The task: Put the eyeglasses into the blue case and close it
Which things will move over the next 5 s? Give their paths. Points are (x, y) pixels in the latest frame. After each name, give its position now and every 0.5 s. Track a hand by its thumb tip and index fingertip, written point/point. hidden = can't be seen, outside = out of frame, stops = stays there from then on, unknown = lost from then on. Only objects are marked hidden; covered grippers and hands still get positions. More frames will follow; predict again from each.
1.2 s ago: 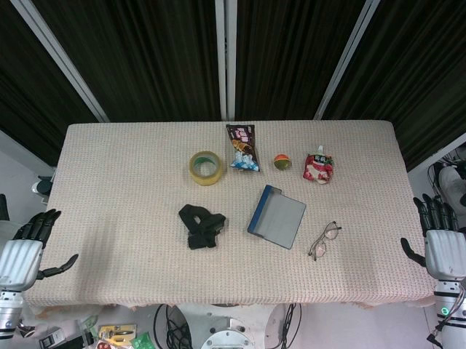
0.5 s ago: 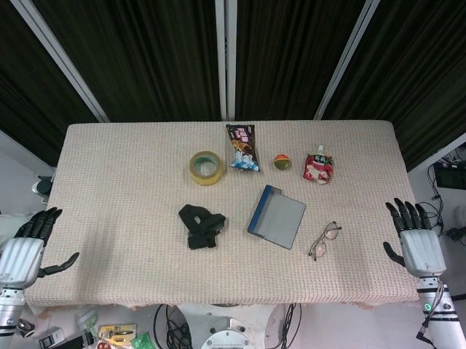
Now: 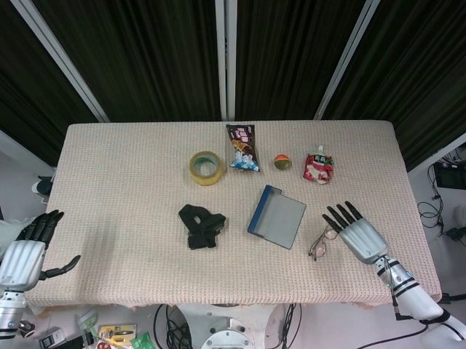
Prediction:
thin-framed eyeglasses: (325, 241) (324, 240) (323, 239) (323, 238) (323, 238) (306, 230) (286, 221) (275, 217) (269, 217) stops
left robot hand: (80, 256)/(63, 212) (78, 257)/(61, 213) (78, 257)/(61, 214) (78, 257)/(62, 214) (77, 257)/(62, 214) (74, 257)/(58, 214) (70, 258)/(53, 216) (70, 260)/(55, 217) (73, 259)/(59, 216) stops
right robot hand: (332, 238)/(323, 215) (321, 238)/(307, 221) (317, 235)/(309, 228) (317, 233)/(313, 228) (317, 233)/(314, 228) (301, 225)/(298, 219) (283, 216)/(279, 210) (271, 210)/(266, 204) (267, 210)/(254, 197) (276, 214)/(261, 199) (285, 221)/(270, 206)

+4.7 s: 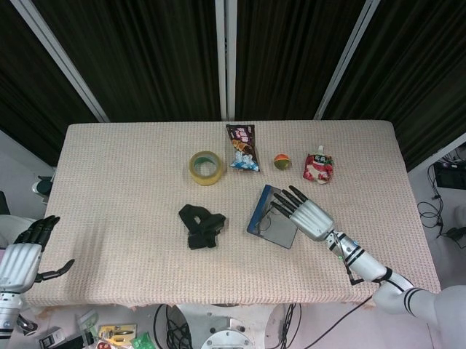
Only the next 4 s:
thin-framed eyeglasses: (267, 216) (265, 215) (256, 208) (254, 208) (269, 215) (282, 223) (279, 225) hidden hidden
blue folding glasses case: (277, 217) (275, 216) (264, 211) (260, 209) (270, 215) (282, 222) (277, 222) stops
left robot hand: (74, 260)/(60, 217) (74, 260)/(60, 217) (70, 260)/(55, 217) (67, 259)/(52, 217) (69, 259)/(53, 217) (72, 260)/(58, 217) (66, 261)/(50, 219) (66, 260)/(49, 219) (68, 259)/(52, 216)
right robot hand: (284, 217)/(271, 203) (284, 222)/(268, 207) (275, 221)/(260, 208) (272, 220)/(264, 212) (284, 219)/(278, 212) (295, 222)/(291, 216) (284, 222)/(278, 212) (276, 223)/(256, 200) (311, 213)/(300, 183)

